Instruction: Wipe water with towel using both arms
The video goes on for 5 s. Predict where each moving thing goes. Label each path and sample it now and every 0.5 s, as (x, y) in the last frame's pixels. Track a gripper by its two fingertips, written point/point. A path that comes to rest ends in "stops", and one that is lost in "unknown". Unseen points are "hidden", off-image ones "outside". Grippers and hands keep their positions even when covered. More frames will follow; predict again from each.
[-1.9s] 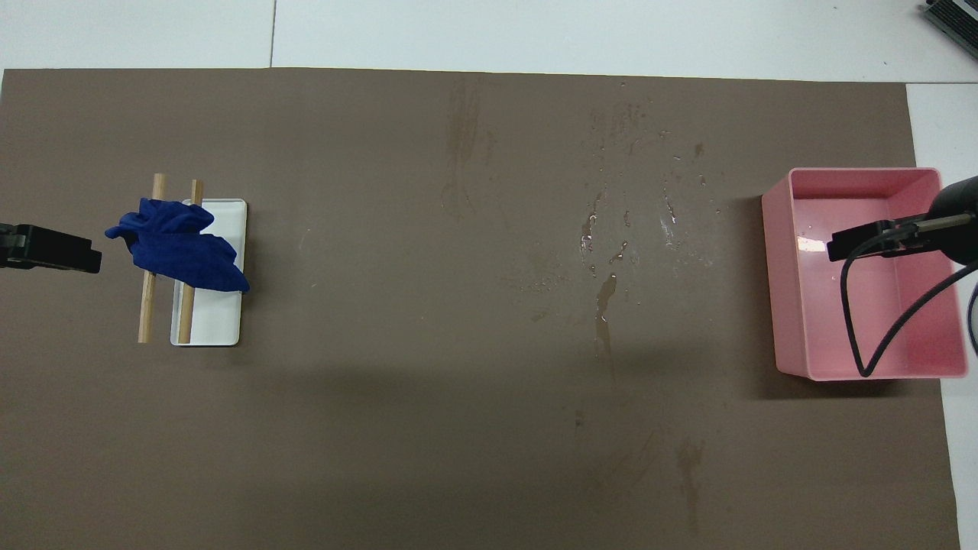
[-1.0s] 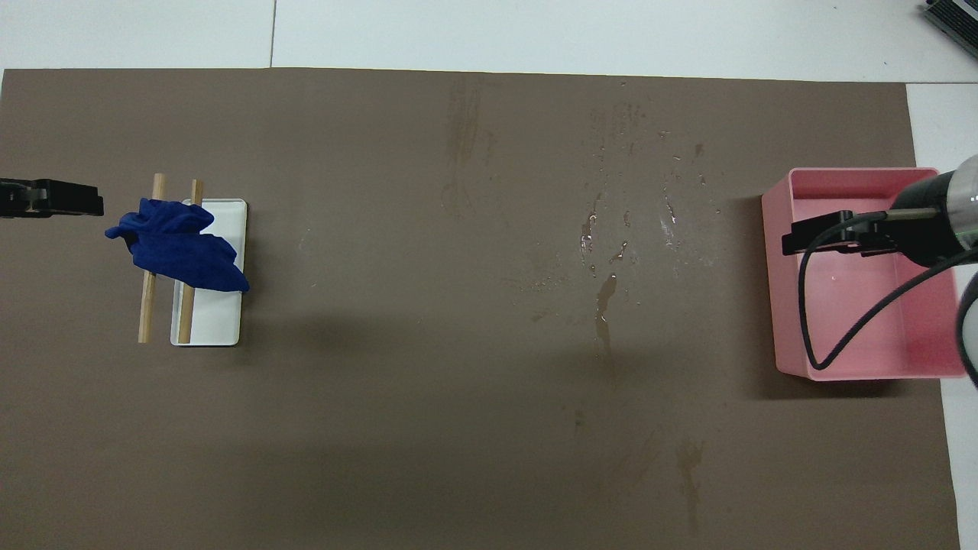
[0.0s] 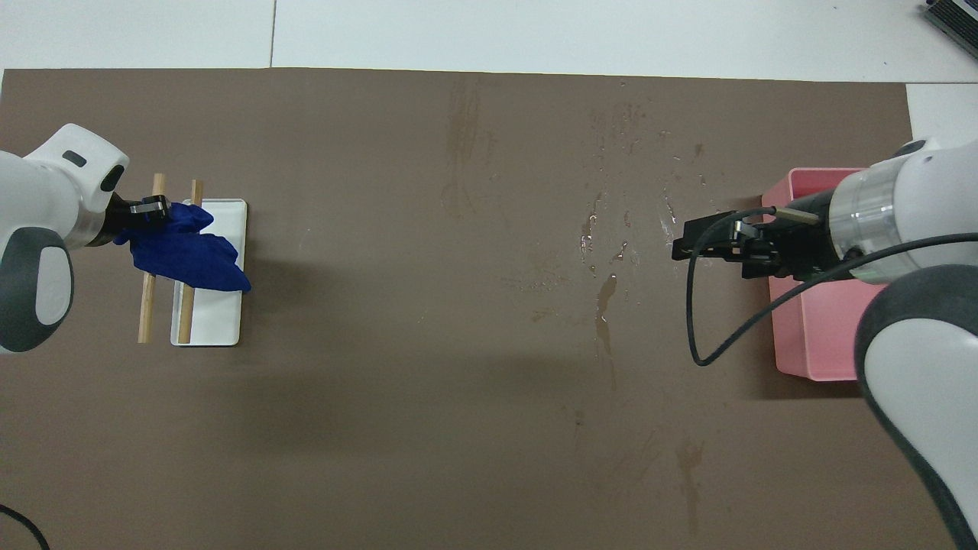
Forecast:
blue towel: (182, 246) (184, 243) (305, 230) (392, 220) (425, 221) (459, 232) (460, 231) (459, 261) (494, 292) (548, 307) (601, 323)
robot's left gripper: (165, 219)/(125, 227) (153, 219)/(143, 223) (245, 193)/(242, 204) (368, 198)/(367, 211) (427, 234)/(426, 246) (437, 212)/(438, 225) (446, 208)/(448, 221) (416, 191)/(412, 246) (338, 176)/(294, 230) (338, 176)/(294, 230) (327, 181)/(277, 229)
robot's right gripper: (744, 268)/(679, 252) (669, 288)/(611, 259) (569, 275)/(539, 209) (478, 283)/(470, 209) (464, 269)/(460, 194) (455, 250)/(453, 200) (453, 229)/(452, 218) (454, 259)/(451, 249) (533, 317)/(526, 315) (612, 343)/(604, 346) (613, 339)/(605, 341)

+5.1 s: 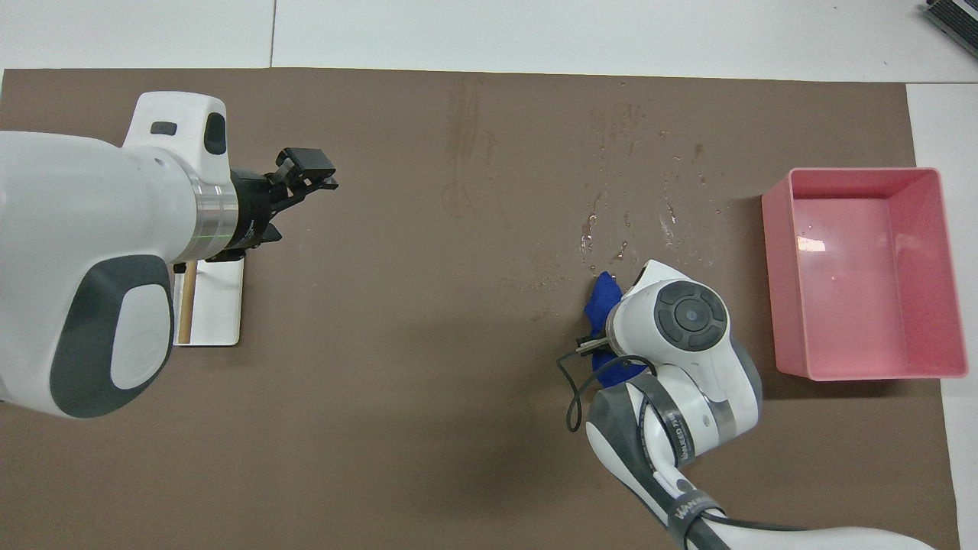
blue towel: (616, 327) (616, 291) (617, 254) (606, 227) (573, 224) (602, 207) (647, 194) (733, 206) (825, 234) (861, 254) (845, 274)
robot's left gripper: (327, 181)/(277, 229) (324, 185)/(272, 230) (324, 185)/(272, 230) (305, 201)/(246, 239) (141, 260)/(61, 263) (127, 271)/(42, 261) (131, 271)/(48, 261) stops
robot's right gripper: (610, 333)/(603, 335) (600, 305)/(592, 307) (626, 261)/(618, 263) (597, 233)/(590, 235) (558, 236)/(551, 235) (600, 208)/(594, 210) (627, 195)/(619, 197) (763, 214)/(755, 218) (908, 248)/(900, 253) (872, 260)/(858, 269) (934, 235)/(879, 274)

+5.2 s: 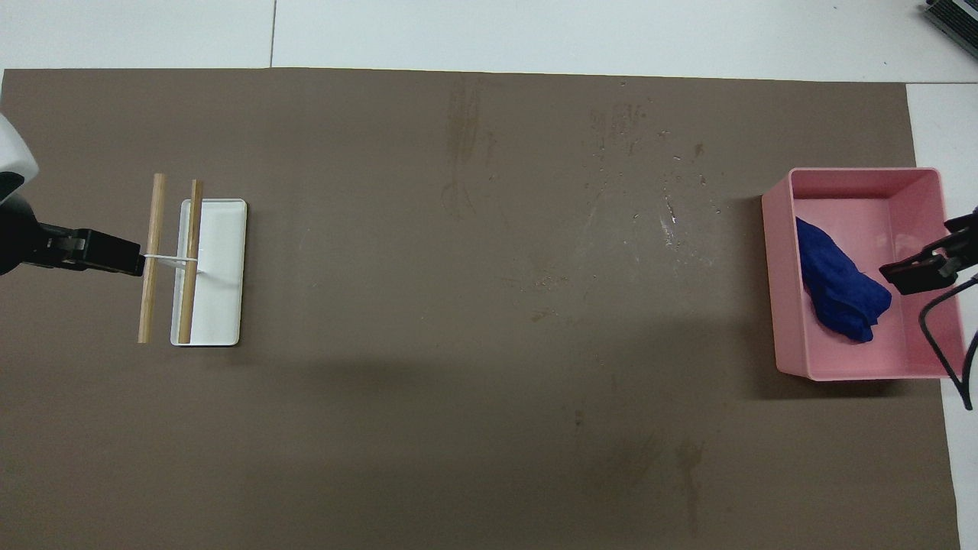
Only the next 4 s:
robot's right gripper: (958, 233)/(891, 275) (947, 273)/(863, 295) (916, 266)/(833, 285) (911, 263)/(826, 281) (906, 235)/(820, 246) (912, 239)/(827, 247) stops

